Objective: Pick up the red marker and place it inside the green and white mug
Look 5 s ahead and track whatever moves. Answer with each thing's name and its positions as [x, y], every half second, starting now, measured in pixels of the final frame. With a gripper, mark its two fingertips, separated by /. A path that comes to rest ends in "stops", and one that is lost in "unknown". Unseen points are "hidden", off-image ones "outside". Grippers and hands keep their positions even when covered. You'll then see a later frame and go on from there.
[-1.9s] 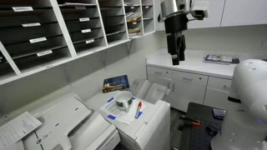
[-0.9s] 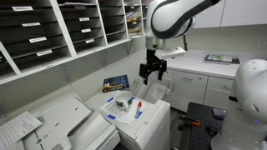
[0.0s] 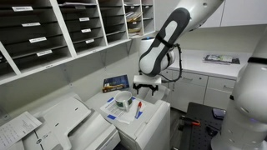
gripper: [152, 94]/[138, 93] [150, 101]/[138, 98] [148, 109]/[136, 107] [145, 106]/[140, 106] [142, 105]/[141, 105] [142, 104]/[141, 104] [147, 103]/[139, 103] [147, 102]/[135, 102] [147, 103]/[135, 103] [147, 103]/[135, 103] [146, 106]/[135, 106]

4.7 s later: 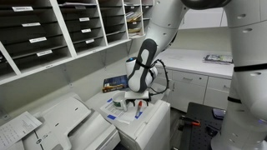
red-capped marker: [139, 109] [139, 109] [138, 108] [132, 106] [126, 104] [121, 102] [112, 111] [100, 120] [102, 113] [106, 100] [109, 89]
gripper: [147, 105]/[135, 105] [144, 106]/[136, 105] [140, 105]/[137, 105] [137, 95]/[134, 96] [129, 92]/[126, 93] [119, 98]/[116, 99] [111, 102]/[108, 104] [96, 116]/[93, 119] [95, 110]/[93, 113] [102, 96]/[101, 99] [104, 84]/[103, 86]

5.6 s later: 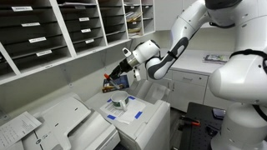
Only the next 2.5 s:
red-capped marker: [112, 82] [113, 88] [118, 92] [118, 100] stops
gripper: [108, 78]/[108, 80] [110, 84]/[110, 86] [114, 88]/[113, 90] [115, 89]/[112, 94] [118, 81]/[112, 87] [127, 88]/[120, 95]

